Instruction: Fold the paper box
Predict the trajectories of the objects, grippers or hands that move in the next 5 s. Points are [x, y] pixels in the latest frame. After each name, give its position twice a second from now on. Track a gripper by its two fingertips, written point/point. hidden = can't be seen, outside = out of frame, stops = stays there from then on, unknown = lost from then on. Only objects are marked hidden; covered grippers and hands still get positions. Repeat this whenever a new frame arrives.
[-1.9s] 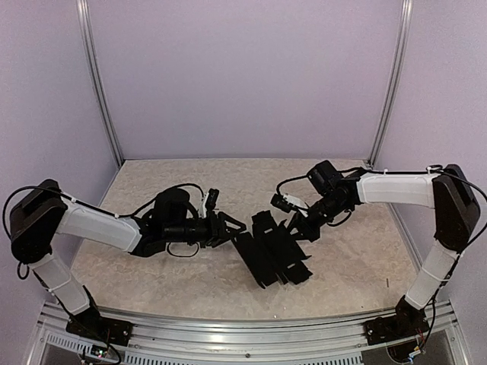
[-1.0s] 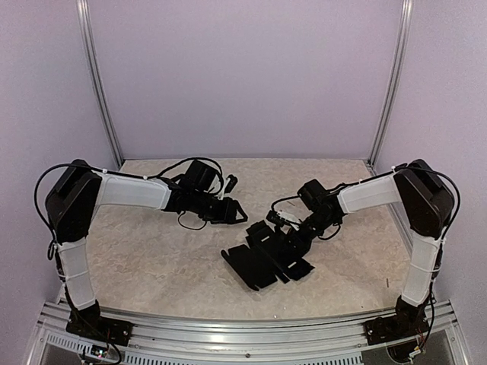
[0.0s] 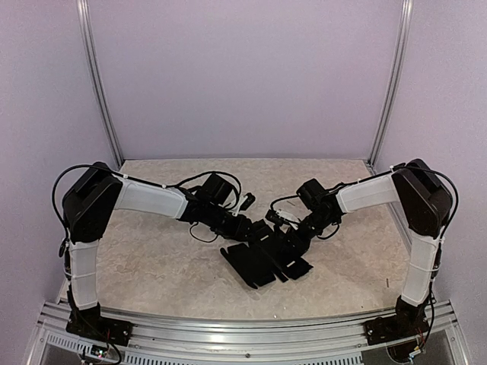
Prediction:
robot's left gripper: [249, 238]/[258, 239] [255, 240]/[262, 241] [257, 243]/[264, 244] [256, 247]/[262, 248] [256, 248]/[262, 249] [254, 249]/[258, 250] [254, 249]/[255, 249] [253, 249]/[254, 249] stops
robot's right gripper: [279, 252]/[279, 252] [279, 252]/[279, 252] [279, 252]/[279, 252] [279, 252]/[279, 251] [280, 250]/[280, 250] [294, 210]/[295, 206] [298, 277]/[295, 267] [288, 283]/[283, 272] [285, 277]/[282, 269] [277, 265]/[274, 258] [272, 265]/[270, 259]

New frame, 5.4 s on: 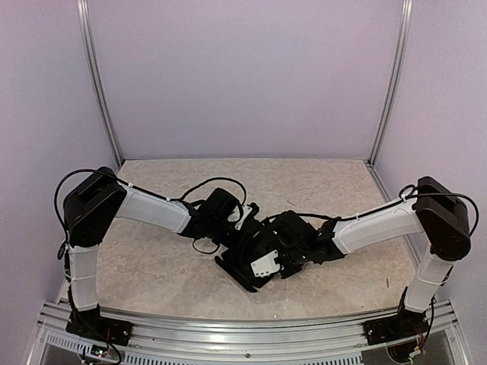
robot's left gripper: [250, 246]/[250, 246] [249, 246]/[249, 246] [248, 246]/[248, 246] [247, 247]/[248, 247] [237, 252]/[237, 252] [234, 247]/[235, 248] [232, 239]/[233, 239] [242, 247]/[242, 247] [243, 253]/[243, 253] [248, 250]/[248, 250] [248, 250]/[248, 250]
robot's right gripper: [268, 263]/[267, 260] [268, 262]/[268, 260] [269, 263]/[268, 263] [266, 265]/[265, 264] [265, 265]/[265, 265] [264, 265]/[264, 264] [264, 264]/[264, 264] [264, 264]/[264, 264] [264, 263]/[264, 263] [279, 267]/[279, 267] [282, 267]/[282, 266]

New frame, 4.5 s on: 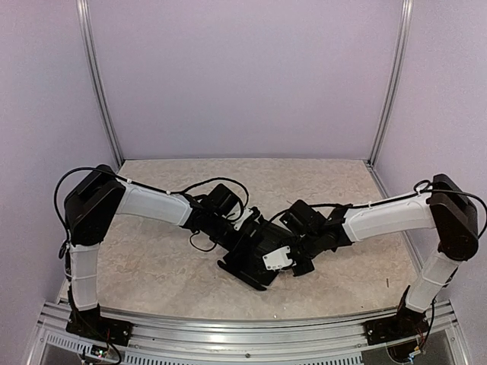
robot's left gripper: [248, 250]/[248, 250] [248, 250]/[248, 250] [247, 250]/[248, 250] [247, 250]/[247, 250] [243, 247]/[244, 248] [242, 243]/[243, 243] [244, 238]/[245, 238] [246, 242]/[247, 242] [243, 230]/[249, 232] [216, 194]/[231, 197] [222, 215]/[235, 217]
robot's right gripper: [279, 268]/[279, 267] [283, 266]/[283, 266] [277, 260]/[277, 260] [276, 261]/[276, 261] [273, 260]/[273, 260] [272, 260]/[272, 259] [272, 260]/[272, 260] [271, 258]/[271, 258] [284, 238]/[284, 235] [307, 221]/[310, 209] [304, 228]/[307, 216]

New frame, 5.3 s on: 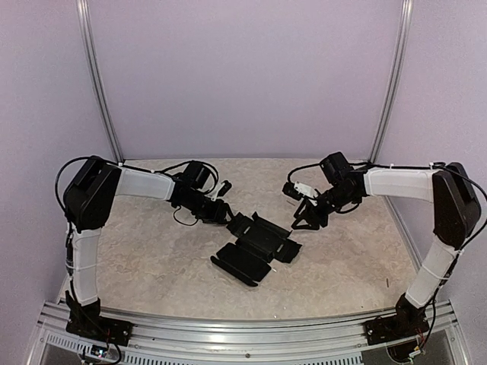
black paper box: [256, 248] [256, 247] [259, 251] [262, 255] [265, 255] [260, 256] [263, 259] [264, 251] [265, 255] [264, 257] [262, 259]
robot's left gripper: [226, 222]/[235, 222] [233, 227]/[234, 227] [239, 231]/[240, 231] [238, 227]/[239, 227] [229, 228]/[236, 230] [201, 223]/[211, 225] [213, 239]/[221, 241] [221, 233]/[228, 236] [226, 243]/[232, 249] [232, 245]/[238, 251] [238, 253]/[239, 255]
robot's right gripper: [294, 227]/[296, 217] [278, 225]/[281, 217] [278, 229]/[280, 224] [278, 233]/[278, 232] [277, 228]/[277, 227] [265, 232]/[265, 231] [262, 226]/[262, 225] [262, 221]/[262, 221] [264, 228]/[264, 227] [265, 238]/[265, 237] [267, 236]/[267, 235]

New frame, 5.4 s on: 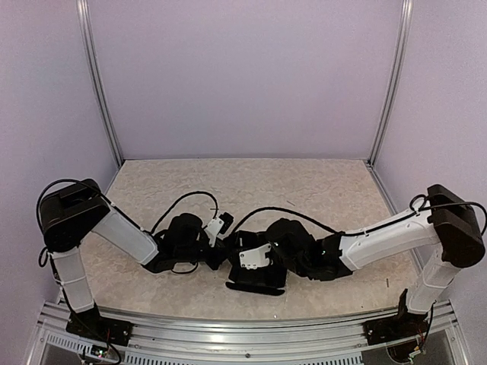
black paper box: [259, 261] [263, 251] [263, 253] [264, 255] [263, 254] [263, 253] [265, 249] [268, 243] [269, 239] stops
robot's left gripper: [235, 249]/[236, 250] [233, 243]/[234, 244] [236, 245]/[236, 245] [239, 243]/[239, 244] [237, 243]/[238, 244] [237, 243]/[238, 244] [237, 243]/[238, 243] [233, 234]/[238, 239] [214, 219]/[224, 227] [221, 220]/[230, 227] [233, 225]/[241, 234]
robot's right gripper: [260, 245]/[259, 233] [265, 222]/[264, 205] [263, 237]/[262, 232] [272, 240]/[272, 232] [267, 233]/[267, 226] [271, 228]/[272, 222] [277, 230]/[277, 228] [280, 224]/[280, 224] [282, 218]/[282, 217] [278, 221]/[278, 221] [276, 219]/[276, 218]

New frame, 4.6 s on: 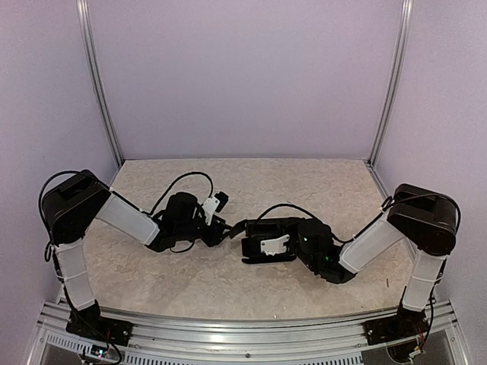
black paper box: [269, 239] [271, 238] [271, 237] [270, 237] [269, 234] [264, 226] [266, 231] [265, 239] stops
robot's left gripper: [224, 222]/[233, 230] [234, 225]/[242, 234] [239, 224]/[245, 235] [246, 220]/[253, 231] [244, 217]/[250, 223] [240, 213]/[245, 218] [243, 215]/[248, 219] [250, 219]/[253, 224] [250, 217]/[253, 221] [251, 218]/[254, 221] [242, 229]/[247, 234]
robot's right gripper: [278, 221]/[278, 221] [276, 219]/[276, 218] [275, 219]/[275, 218] [276, 219]/[276, 219] [275, 223]/[275, 219] [270, 208]/[272, 194] [266, 185]/[269, 174] [269, 220]/[270, 213] [271, 225]/[271, 222] stops

